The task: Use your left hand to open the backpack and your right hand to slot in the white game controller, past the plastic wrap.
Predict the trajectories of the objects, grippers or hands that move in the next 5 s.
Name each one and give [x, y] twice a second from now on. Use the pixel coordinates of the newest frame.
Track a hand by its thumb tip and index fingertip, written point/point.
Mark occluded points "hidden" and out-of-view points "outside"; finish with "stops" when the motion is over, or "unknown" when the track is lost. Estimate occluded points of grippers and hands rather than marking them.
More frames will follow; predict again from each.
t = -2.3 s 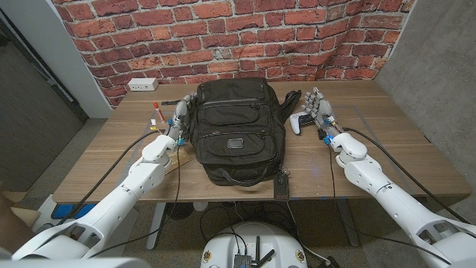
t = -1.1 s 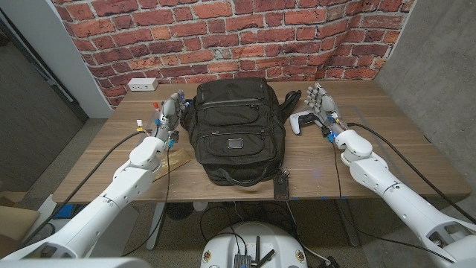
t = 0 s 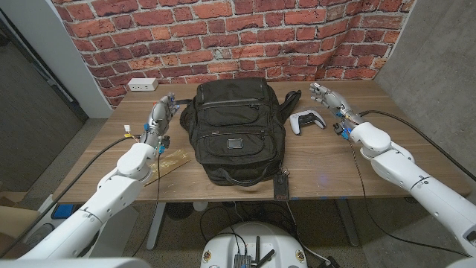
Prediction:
left robot hand: [176, 106]/[173, 94] [174, 109]/[171, 96] [172, 111]/[167, 98] [170, 112]/[164, 98] [169, 112]/[162, 98] [169, 112]/[163, 98] [171, 114]/[165, 100] [172, 116]/[166, 102] stops
right robot hand: [312, 98]/[314, 83] [313, 95]/[312, 83] [307, 91]/[307, 82] [305, 95]/[305, 84] [305, 101]/[303, 87] [306, 106]/[301, 89] [309, 111]/[299, 92] [311, 114]/[298, 95] [311, 117]/[298, 98] [312, 120]/[298, 102] [312, 122]/[297, 104]

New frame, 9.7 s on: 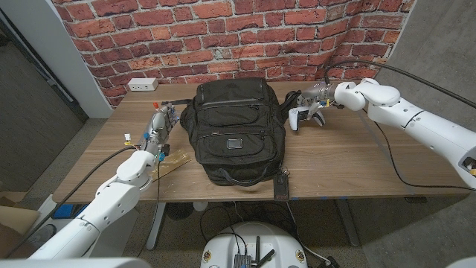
white game controller: [306, 115] [309, 113] [313, 112] stops
left robot hand: [177, 118]/[172, 103] [177, 115]/[173, 102] [178, 114]/[176, 101] [176, 113]/[173, 99] [172, 112]/[172, 99] [168, 112]/[169, 99] [168, 113]/[171, 100] [176, 114]/[178, 101] [182, 120]/[185, 105] [189, 130]/[192, 112] [190, 138]/[196, 119]
right robot hand: [308, 119]/[299, 105] [312, 117]/[303, 103] [315, 115]/[306, 101] [317, 114]/[310, 99] [319, 114]/[313, 99] [320, 115]/[315, 99] [320, 115]/[316, 98] stops

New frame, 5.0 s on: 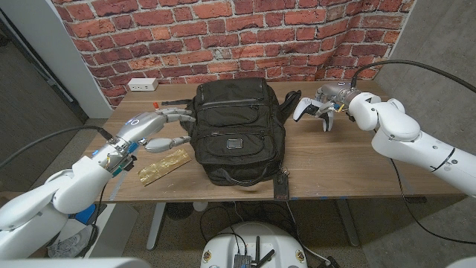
left robot hand: [190, 138]/[196, 119] [193, 148]/[200, 127] [195, 156]/[203, 134] [197, 163]/[206, 142] [199, 167]/[210, 146] [202, 170]/[213, 148] [204, 172]/[217, 150] [205, 172]/[219, 150] [204, 169]/[218, 149] [203, 167]/[216, 148] [201, 164]/[215, 148]

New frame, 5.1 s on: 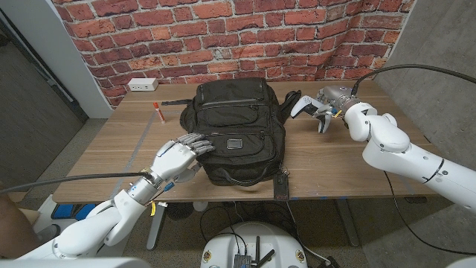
white game controller: [312, 110] [313, 111] [313, 112] [312, 112] [311, 113] [313, 115] [316, 116] [321, 118] [324, 121] stops
left robot hand: [201, 164]/[214, 148] [200, 159]/[212, 147] [200, 155]/[209, 146] [200, 150]/[207, 142] [201, 144]/[208, 138] [202, 138]/[209, 132] [203, 131]/[211, 125] [204, 124]/[212, 118] [206, 116]/[213, 109] [207, 109]/[215, 102] [208, 101]/[217, 95]
right robot hand: [314, 115]/[316, 98] [314, 115]/[317, 99] [314, 116]/[317, 99] [314, 117]/[316, 100] [312, 118]/[315, 100] [314, 120]/[317, 102] [317, 122]/[320, 103] [322, 124]/[326, 104] [325, 126]/[329, 106] stops

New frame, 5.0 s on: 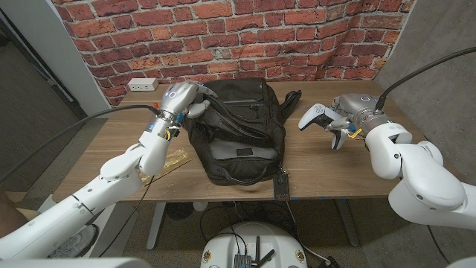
white game controller: [324, 122] [324, 125] [322, 127] [317, 131] [309, 134] [298, 136] [287, 136] [278, 136] [270, 135] [262, 135] [254, 133]
left robot hand: [208, 102]/[217, 96] [211, 94]/[219, 88] [212, 86]/[220, 80] [212, 80]/[219, 75] [213, 77]/[218, 71] [212, 74]/[214, 67] [209, 72]/[211, 64] [207, 70]/[209, 61] stops
right robot hand: [326, 129]/[331, 107] [325, 132]/[331, 109] [324, 134]/[329, 112] [319, 138]/[324, 114] [310, 141]/[315, 118] [300, 143]/[305, 119] [289, 143]/[294, 119] [280, 143]/[285, 119] [272, 143]/[277, 119] [264, 142]/[269, 118] [257, 140]/[261, 117]

